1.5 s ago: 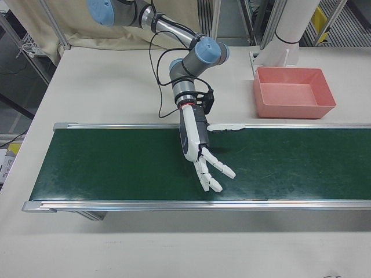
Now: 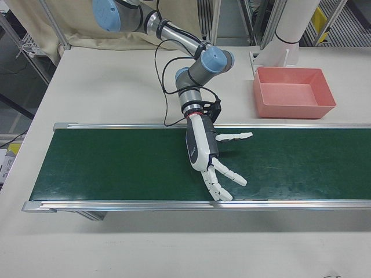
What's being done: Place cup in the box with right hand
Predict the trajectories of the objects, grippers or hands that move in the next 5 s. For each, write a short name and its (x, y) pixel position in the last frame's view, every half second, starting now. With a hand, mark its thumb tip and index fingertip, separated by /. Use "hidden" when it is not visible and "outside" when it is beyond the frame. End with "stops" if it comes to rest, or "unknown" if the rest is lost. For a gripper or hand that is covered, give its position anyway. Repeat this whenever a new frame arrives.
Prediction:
blue plastic cup: hidden hidden hidden hidden hidden hidden (280, 155) (252, 149) (266, 128) (279, 107) (293, 91)
white five-fingered robot hand: (252, 134)/(245, 184) (252, 135)/(245, 184) (252, 136)/(245, 184) (252, 137)/(245, 185) (252, 137)/(245, 184) (252, 138)/(246, 184) (251, 136)/(246, 182) (253, 128)/(253, 173) (264, 110)/(273, 148) (275, 92)/(293, 124) (287, 78)/(310, 103)

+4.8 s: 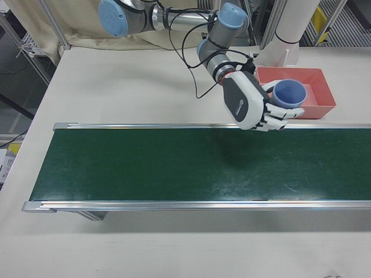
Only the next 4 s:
blue plastic cup: (287, 96) (300, 86) (313, 75) (308, 82) (289, 101) hidden (283, 104) stops
white five-fingered robot hand: (281, 82)/(303, 111) (293, 73)/(317, 95) (305, 63)/(331, 80) (313, 57)/(339, 71) (309, 57)/(333, 72) (292, 66)/(310, 77) (261, 83)/(270, 104) (188, 94)/(176, 127) (130, 99)/(101, 138)

